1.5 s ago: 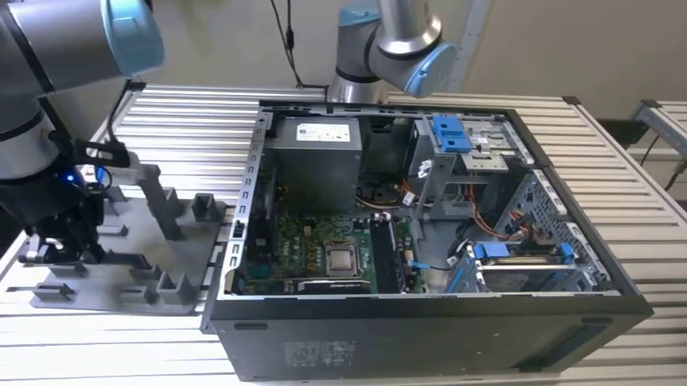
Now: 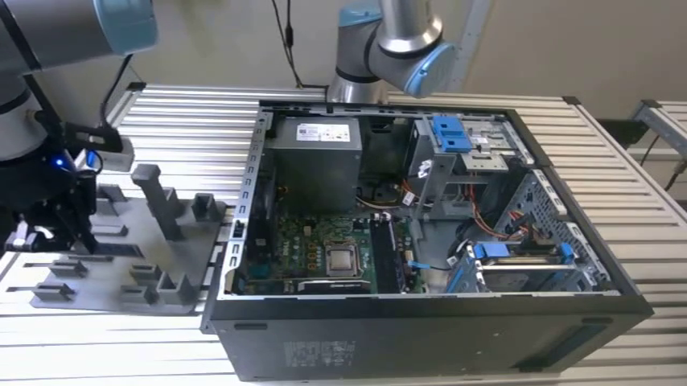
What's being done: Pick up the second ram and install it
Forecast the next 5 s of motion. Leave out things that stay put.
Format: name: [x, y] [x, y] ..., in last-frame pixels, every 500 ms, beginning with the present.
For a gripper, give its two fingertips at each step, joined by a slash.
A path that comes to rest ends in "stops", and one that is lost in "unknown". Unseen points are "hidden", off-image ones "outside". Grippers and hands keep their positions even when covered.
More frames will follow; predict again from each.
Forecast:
RAM stick with white label: [91, 249] [89, 246] [87, 243] [85, 240] [83, 236] [81, 233] [78, 230] [76, 228] [74, 225] [72, 222] [69, 220]
gripper: [89, 251]/[88, 254] [87, 248]/[85, 251] [84, 245]/[83, 248] [82, 242]/[80, 245] [80, 240]/[78, 242] [78, 237]/[76, 239] [75, 234]/[74, 237] [73, 231]/[71, 234] [71, 228]/[69, 231] [68, 225]/[67, 228] [66, 223]/[64, 225]

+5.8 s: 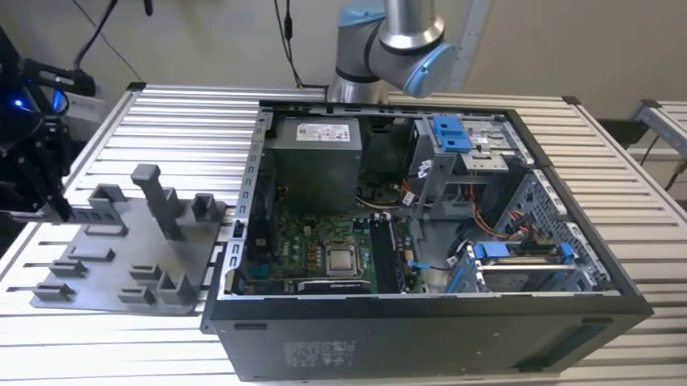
RAM stick with white label: [65, 216] [63, 212] [61, 209] [58, 206] [55, 203] [53, 201] [50, 198] [48, 196] [46, 193] [41, 189] [36, 183]
gripper: [62, 218]/[60, 221] [60, 215]/[58, 218] [58, 213]/[56, 215] [56, 210]/[53, 212] [53, 207]/[51, 210] [51, 204]/[49, 207] [49, 201]/[46, 204] [47, 199]/[44, 202] [45, 197]/[43, 199] [41, 193]/[39, 195] [37, 187]/[34, 190]

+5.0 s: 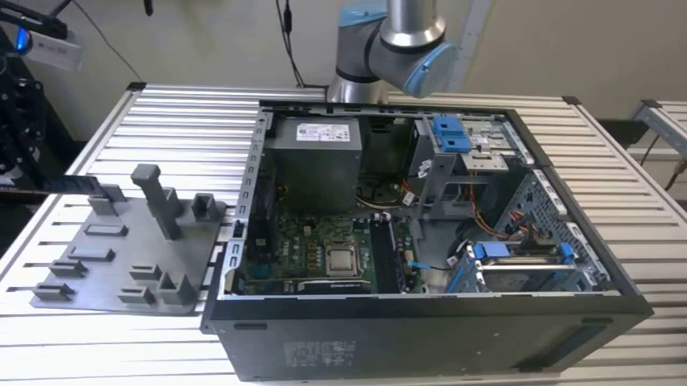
RAM stick with white label: [36, 183] [32, 178] [28, 173] [22, 164] [15, 154] [8, 145] [3, 138] [0, 134] stops
gripper: [37, 187]/[34, 190] [32, 181]/[29, 183] [28, 175]/[25, 177] [22, 167]/[19, 170] [15, 159]/[13, 162] [8, 151]/[5, 153] [3, 144]/outside outside stops

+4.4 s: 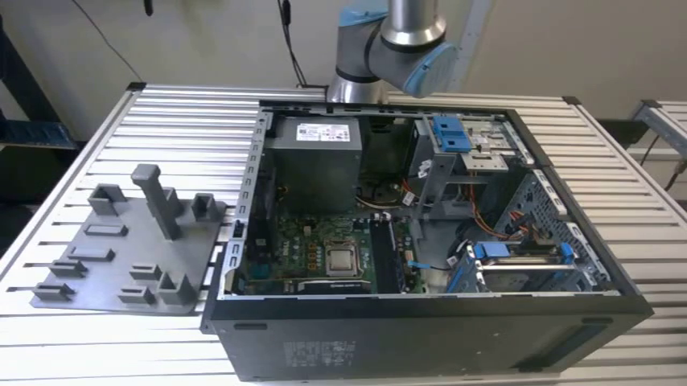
RAM stick with white label: [0, 133] [4, 133] [8, 133] [12, 133] [17, 133] [25, 133] [35, 133] [45, 133] [56, 133] [67, 133] [79, 133]
gripper: outside outside outside [5, 136]/[2, 139] [13, 136]/[10, 139] [22, 136]/[19, 139] [32, 137]/[29, 139] [42, 137]/[39, 139] [52, 137]/[50, 139] [64, 137]/[61, 139] [76, 137]/[73, 139]

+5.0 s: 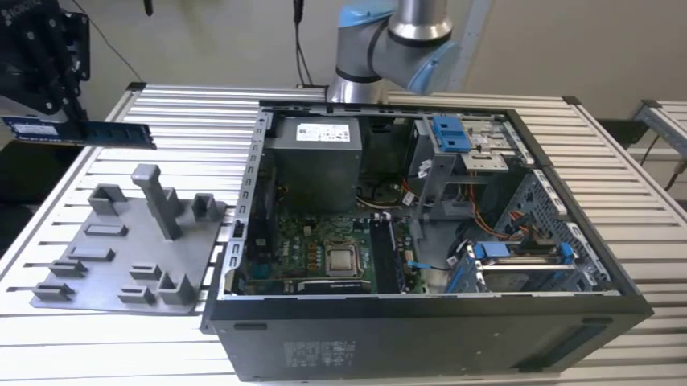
RAM stick with white label: [79, 133] [92, 133] [104, 133] [117, 133] [130, 133] [142, 133] [155, 133] [169, 133] [181, 134] [193, 134] [206, 134]
gripper: [76, 137]/[73, 139] [88, 137]/[86, 139] [101, 137]/[98, 139] [113, 137]/[111, 139] [125, 137]/[124, 139] [138, 137]/[136, 139] [150, 137]/[149, 139] [163, 137]/[161, 139] [175, 137]/[174, 139] [188, 137]/[186, 139] [200, 137]/[199, 139]

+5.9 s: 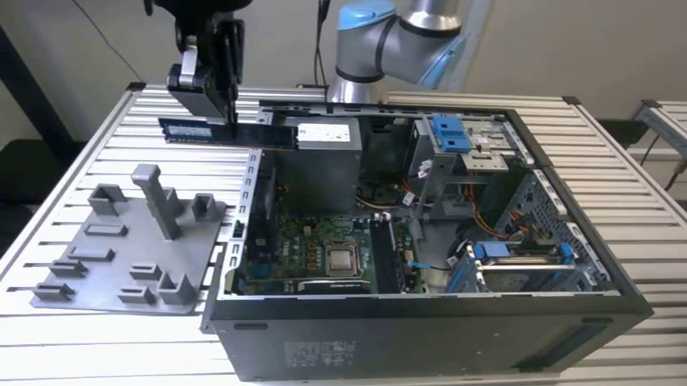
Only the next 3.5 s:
RAM stick with white label: [229, 134] [240, 134] [252, 135] [264, 135] [274, 135] [284, 135] [293, 135] [303, 135]
gripper: [223, 137]/[222, 139] [234, 137]/[233, 139] [246, 137]/[245, 139] [257, 137]/[256, 139] [268, 137]/[267, 139] [279, 137]/[278, 139] [288, 137]/[288, 139] [298, 137]/[298, 139]

